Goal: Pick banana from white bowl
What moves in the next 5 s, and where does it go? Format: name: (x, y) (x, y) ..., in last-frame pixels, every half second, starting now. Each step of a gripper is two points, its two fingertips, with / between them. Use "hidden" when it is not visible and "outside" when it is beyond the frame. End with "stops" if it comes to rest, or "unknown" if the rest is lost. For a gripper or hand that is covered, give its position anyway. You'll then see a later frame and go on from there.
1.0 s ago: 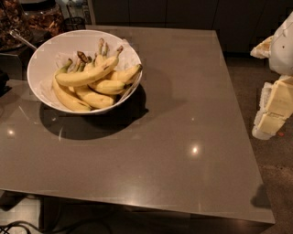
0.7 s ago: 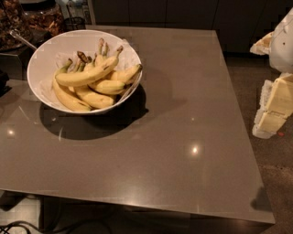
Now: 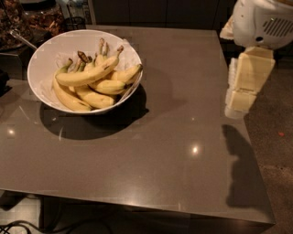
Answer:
robot gripper: (233, 115)/(222, 37) (206, 106)/(196, 32) (198, 101)/(192, 27) (172, 100)/(160, 34) (146, 98)/(127, 42) (126, 96)/(105, 46) (119, 90)/(103, 40) (107, 82)/(95, 39) (98, 79)/(88, 41) (93, 80)/(83, 46) (90, 82)/(82, 52)

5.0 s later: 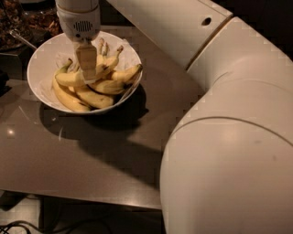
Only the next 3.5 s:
yellow banana: (89, 74) (89, 74) (89, 74) (90, 73) (93, 68) (96, 68) (103, 70) (110, 83)
robot gripper: (90, 82)/(82, 52) (91, 88)/(84, 59) (92, 88)/(87, 65) (93, 85)/(89, 68) (95, 80)/(92, 63) (97, 82)/(95, 63) (103, 87)/(101, 65) (110, 103)/(110, 79)

